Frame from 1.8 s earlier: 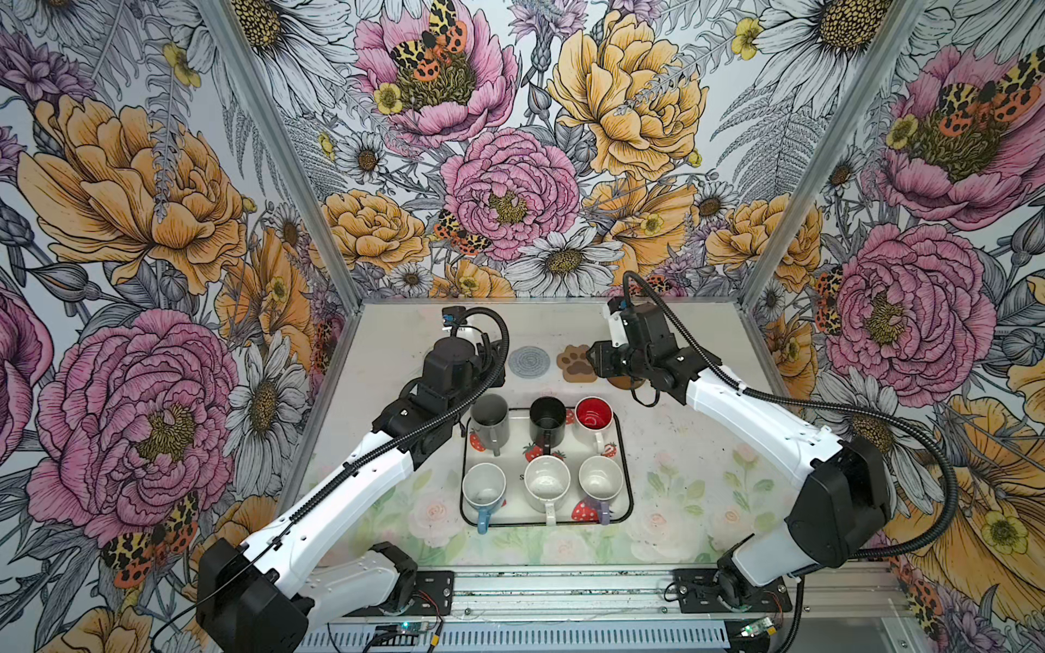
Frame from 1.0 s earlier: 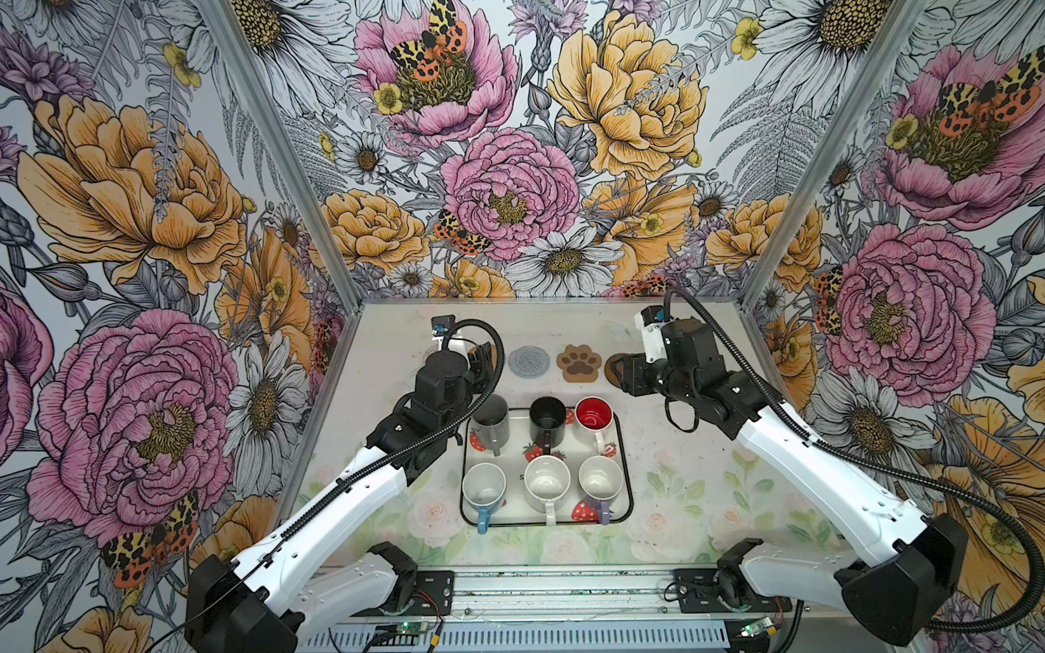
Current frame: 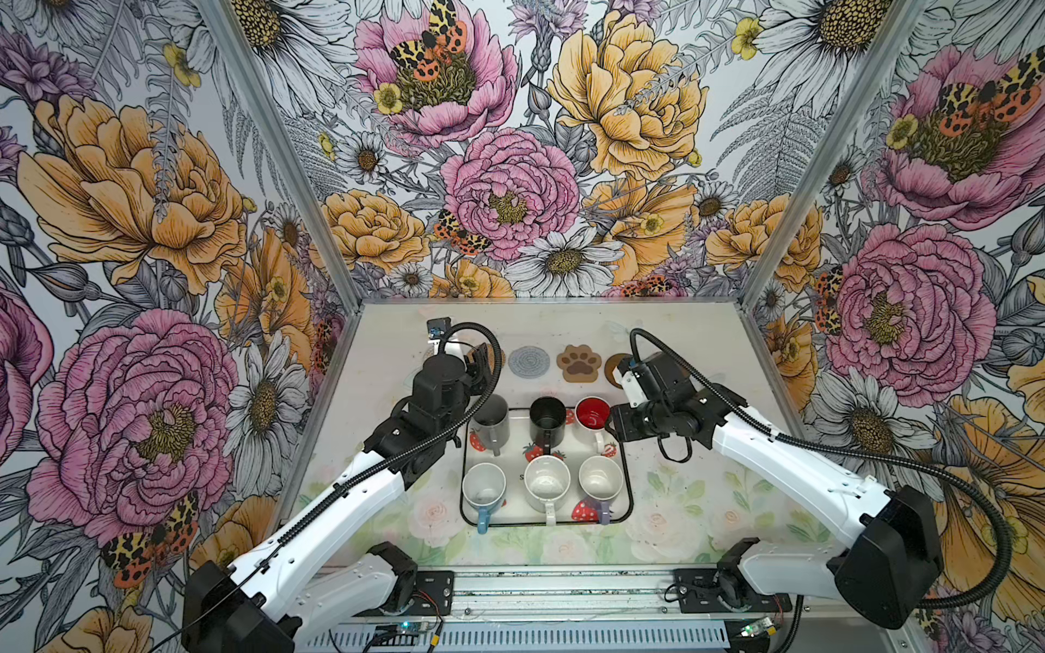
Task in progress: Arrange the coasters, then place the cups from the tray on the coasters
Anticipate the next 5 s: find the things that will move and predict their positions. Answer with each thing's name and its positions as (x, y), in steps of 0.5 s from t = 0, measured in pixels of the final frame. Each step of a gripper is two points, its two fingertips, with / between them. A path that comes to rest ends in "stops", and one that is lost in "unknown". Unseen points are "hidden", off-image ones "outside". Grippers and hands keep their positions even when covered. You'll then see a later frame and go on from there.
white mug with red interior: (594, 421) (594, 421) (594, 421) (594, 421) (595, 419) (597, 415) (598, 410) (604, 398) (625, 380) (652, 365) (667, 356)
right gripper: (604, 429)/(616, 420) (596, 444)/(609, 436) (592, 444)/(606, 439) (592, 444)/(605, 440) (595, 444)/(603, 442) (597, 442)/(604, 440) (599, 438)/(606, 436) (604, 427)/(611, 425) (623, 408)/(629, 406) (647, 392)/(654, 390) (657, 378)/(663, 376)

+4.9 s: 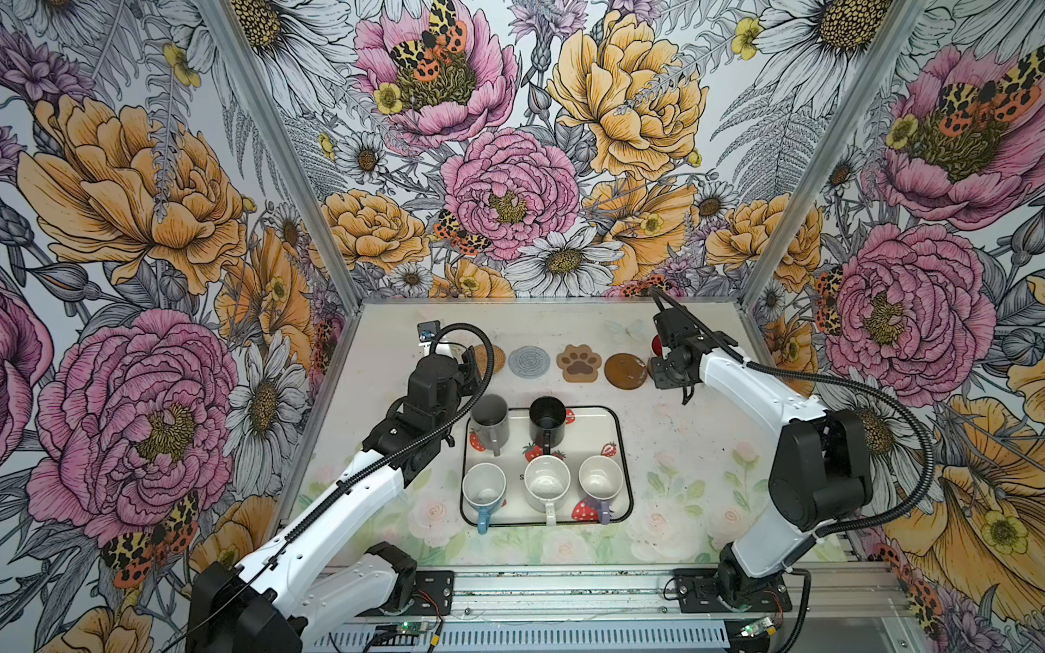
right gripper: (656, 379)/(663, 377) (658, 375)/(665, 374) (660, 372)/(667, 370) (661, 371)/(668, 370) (661, 372)/(668, 371) (661, 372)/(668, 371) (660, 372)/(671, 372) (660, 374)/(674, 374) (676, 355)/(687, 349) (648, 340)/(658, 330) (628, 335)/(637, 323)

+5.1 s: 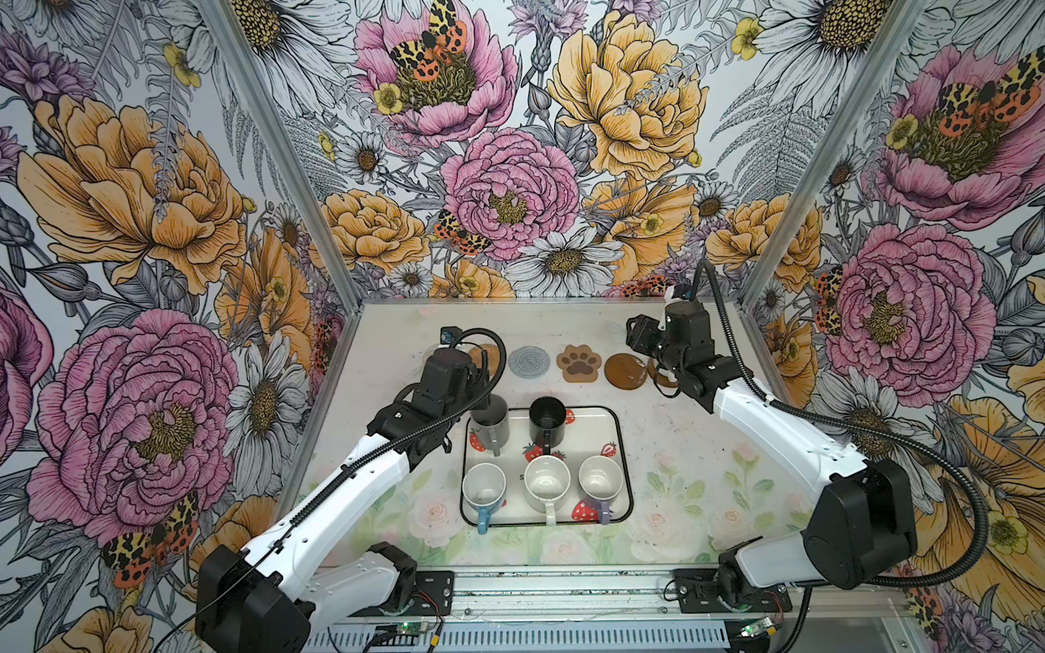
gray mug: (490, 421) (490, 421) (490, 421) (490, 421) (490, 421) (490, 421) (489, 420) (487, 416) (485, 412) (476, 399) (465, 372)
left gripper: (470, 367)/(488, 371) (483, 423)/(503, 424) (482, 438)/(502, 440) (486, 444)/(505, 444) (487, 446)/(506, 446) (489, 446)/(505, 446) (493, 445)/(499, 445) (491, 442)/(497, 442) (489, 438)/(495, 438) (479, 425)/(486, 425) (470, 397)/(477, 397)

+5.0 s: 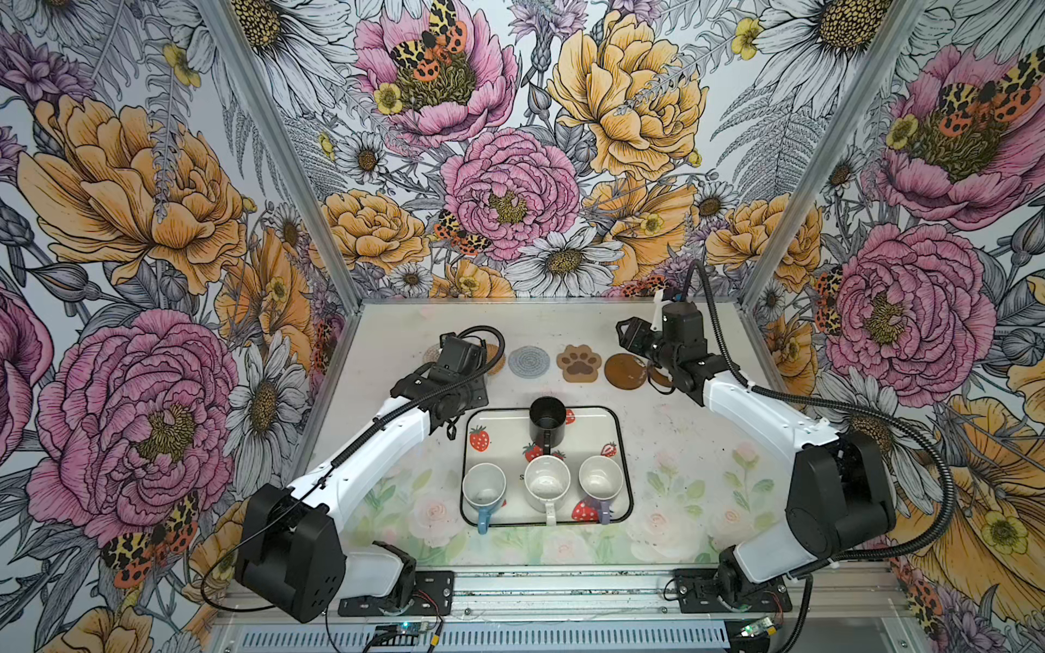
gray mug: (465, 372) (465, 351) (447, 341) (443, 341) stops
left gripper: (470, 397)/(477, 397) (472, 374)/(478, 374) (451, 361)/(457, 361) (445, 361)/(451, 361) (442, 363)/(448, 363) (441, 366)/(447, 366) (440, 366)/(450, 366) stops

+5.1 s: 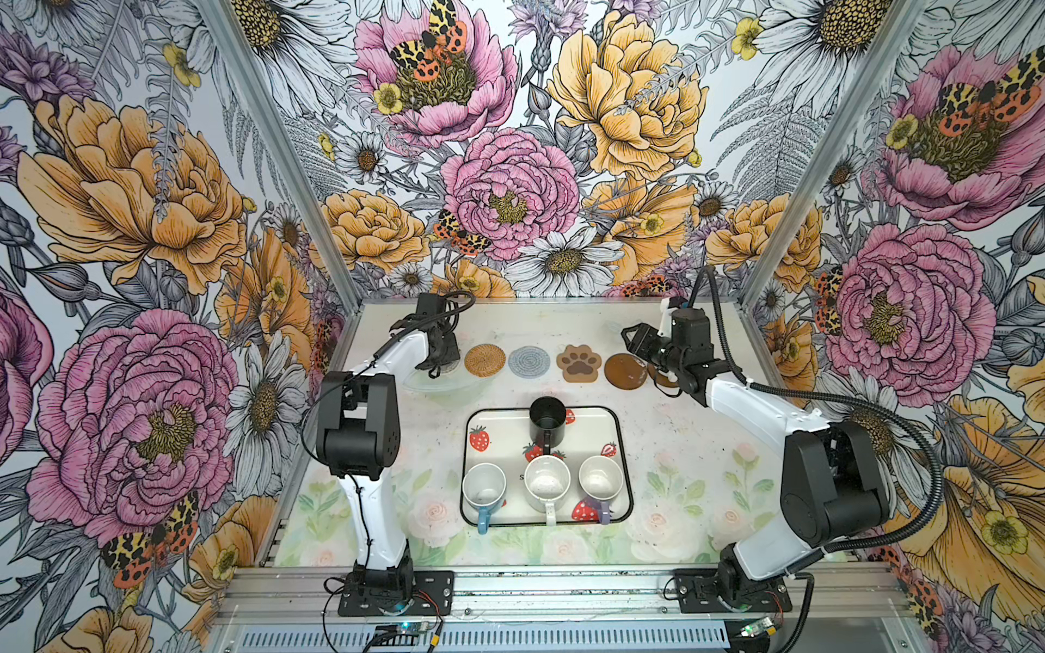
left gripper: (439, 362)/(456, 361) (439, 359)/(456, 358) (438, 359)/(454, 358) (443, 351)/(461, 349) (460, 344)/(477, 345) (455, 346)/(471, 347) stops
right gripper: (621, 338)/(629, 326) (621, 338)/(629, 326) (621, 338)/(629, 326) (617, 339)/(625, 328) (600, 337)/(608, 325) (586, 335)/(594, 323) (573, 351)/(581, 338) (564, 394)/(570, 383) (547, 427)/(558, 417) (539, 442)/(552, 436) (539, 446)/(554, 443)

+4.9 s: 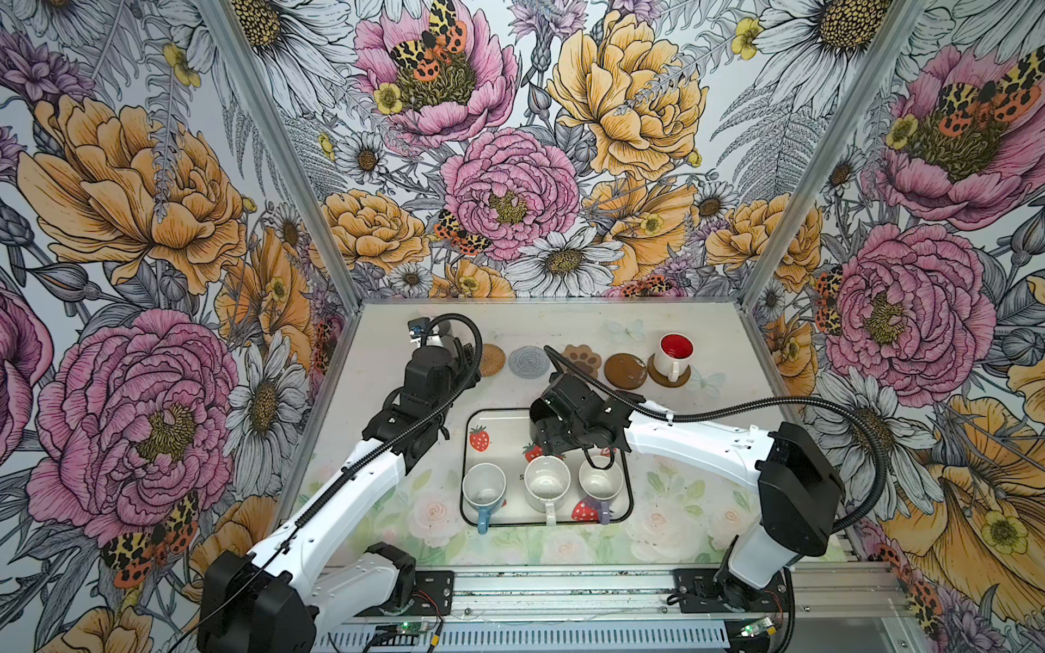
black mug: (547, 421) (547, 421) (547, 421) (549, 420) (549, 418) (551, 417) (557, 409) (570, 398) (590, 385) (604, 372) (617, 362)
right gripper: (539, 446)/(554, 442) (540, 447)/(555, 446) (545, 446)/(552, 446) (547, 446)/(554, 446) (548, 446)/(555, 446) (551, 444)/(558, 444) (557, 437)/(564, 437) (570, 425)/(577, 425) (589, 413)/(595, 413) (603, 399)/(609, 399) (614, 388)/(621, 388)

